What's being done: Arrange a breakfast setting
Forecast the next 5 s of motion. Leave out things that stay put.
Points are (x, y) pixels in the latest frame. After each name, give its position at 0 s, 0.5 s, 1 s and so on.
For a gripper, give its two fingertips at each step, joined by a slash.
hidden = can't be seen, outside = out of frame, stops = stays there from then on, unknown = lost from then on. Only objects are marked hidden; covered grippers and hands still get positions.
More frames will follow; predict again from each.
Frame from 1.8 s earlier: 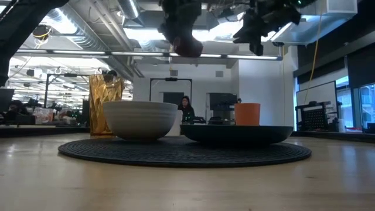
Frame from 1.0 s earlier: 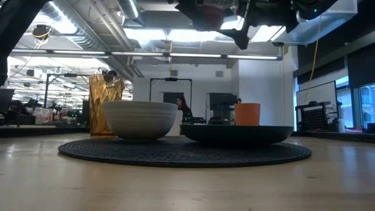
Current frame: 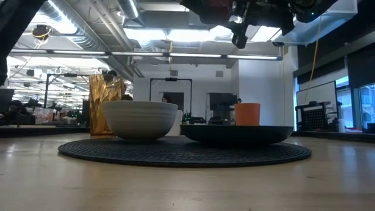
red apple: (215, 10) (218, 4) (217, 1) (217, 1) (217, 1) (216, 1) (215, 2) (209, 9) (203, 15) (208, 23) (210, 29)
robot's left gripper: (217, 12)/(211, 19) (196, 11)/(199, 10) (183, 6)/outside outside outside outside outside outside (200, 12)/(209, 4) (209, 21)/(216, 10) (210, 25)/(218, 14)
robot's right gripper: outside/(214, 18) outside/(211, 9) outside outside outside outside outside outside (221, 2)/(224, 14) outside/(209, 2) (208, 9)/(207, 13)

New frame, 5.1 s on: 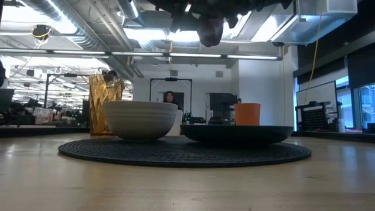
red apple: (210, 30) (215, 60) (213, 87) (209, 114) (209, 116) stops
robot's left gripper: (210, 26)/(218, 14) (197, 46)/(208, 32) (191, 50)/(204, 39) (189, 52)/(202, 42) (172, 62)/(188, 54) (137, 66)/(149, 62) (142, 65)/(154, 60) (151, 61)/(163, 55) stops
robot's right gripper: (208, 12)/(208, 14) (212, 37)/(212, 37) (215, 73)/(215, 73) (209, 94)/(208, 94) (201, 63)/(200, 71) (210, 51)/(214, 57) (243, 75)/(249, 79) (230, 71)/(236, 76) (242, 96)/(249, 97) (248, 112)/(255, 112) (250, 116)/(251, 116)

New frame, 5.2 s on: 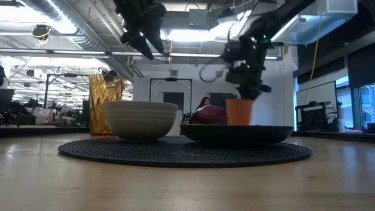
orange cup: (239, 115) (199, 107) (195, 112) (194, 117) stops
spoon with wooden handle: (108, 101) (108, 101) (108, 101) (108, 101) (108, 101) (108, 101) (108, 101) (108, 101) (108, 100) (108, 93) (118, 64)
robot's left gripper: (154, 59)/(163, 54) (152, 59)/(163, 54) (147, 57)/(158, 54) (140, 57)/(152, 55) (123, 66)/(131, 66) (117, 72)/(117, 71) (118, 74)/(116, 73) (115, 77)/(113, 75) (114, 81)/(114, 81) (110, 72)/(110, 72) (114, 37)/(114, 37)
robot's right gripper: (244, 112)/(244, 112) (204, 99)/(204, 99) (201, 113)/(201, 113) (198, 110)/(205, 112) (196, 78)/(205, 85) (193, 66)/(201, 75) (194, 66)/(201, 75) (194, 66)/(201, 75) (194, 66)/(201, 75) (192, 65)/(199, 74) (169, 36)/(174, 50)

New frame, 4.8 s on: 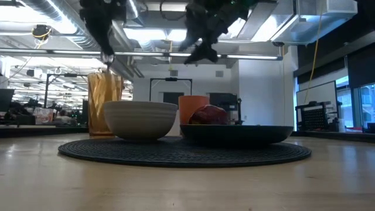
shiny gold container: (105, 105) (112, 105) stops
spoon with wooden handle: (108, 81) (137, 30) (159, 33) (169, 30) (163, 25) (155, 7) (149, 4) hidden hidden hidden (175, 49)
robot's left gripper: (110, 55)/(110, 55) (127, 9)/(127, 9) (156, 16)/(156, 16) (157, 15)/(157, 15) (135, 2)/outside outside outside outside outside outside (169, 66)/(170, 61)
robot's right gripper: (179, 53)/(185, 64) (158, 9)/(160, 25) (151, 5)/(154, 20) (155, 22)/(155, 23) (161, 28)/(161, 29) (150, 2)/(150, 2) outside outside outside outside outside

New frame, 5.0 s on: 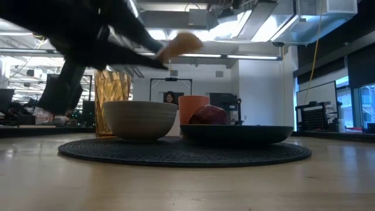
spoon with wooden handle: (175, 49) (185, 82) (195, 115) (201, 126) (215, 145) stops
white ribbed bowl: (140, 120) (144, 120) (147, 121) stops
round black placemat: (185, 151) (189, 150) (194, 150) stops
robot's left gripper: (169, 66)/(170, 61) (177, 122)/(180, 117) (193, 136)/(197, 131) (192, 129)/(199, 118) (189, 106)/(198, 93) (197, 6)/outside outside outside (91, 18)/(91, 18) (84, 39)/(84, 39) (82, 42)/(82, 42)
robot's right gripper: outside outside outside outside/(213, 1) outside/(215, 3) outside outside outside outside (313, 17)/(313, 17) (306, 29)/(306, 29)

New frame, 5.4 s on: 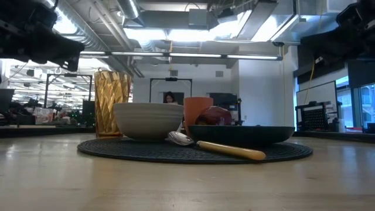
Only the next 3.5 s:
robot's right gripper: (302, 40)/(302, 40) (300, 47)/(300, 47) (301, 50)/(301, 50) stops

